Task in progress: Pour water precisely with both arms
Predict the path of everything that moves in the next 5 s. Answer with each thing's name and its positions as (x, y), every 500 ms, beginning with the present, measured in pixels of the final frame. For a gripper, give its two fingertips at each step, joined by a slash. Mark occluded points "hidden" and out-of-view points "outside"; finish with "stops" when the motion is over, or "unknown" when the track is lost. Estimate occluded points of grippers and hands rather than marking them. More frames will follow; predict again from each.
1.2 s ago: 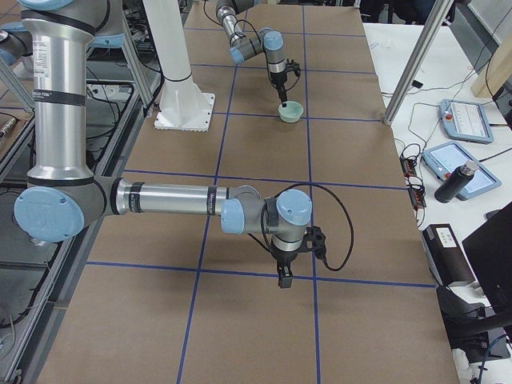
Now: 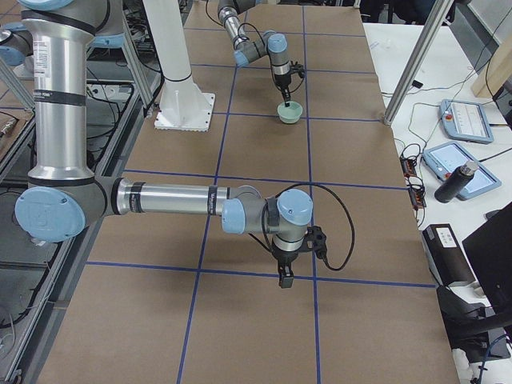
pale green bowl: (290, 112) (294, 90) (295, 71) (291, 60) (288, 50) stops
robot's left gripper: (287, 107)/(287, 107) (295, 91)/(295, 92) (296, 60)/(296, 60) (290, 45)/(290, 45) (290, 46)/(290, 46) (293, 40)/(290, 46) (300, 24)/(297, 30) (302, 2)/(298, 9) outside/(294, 0) outside/(290, 2) outside/(288, 2)

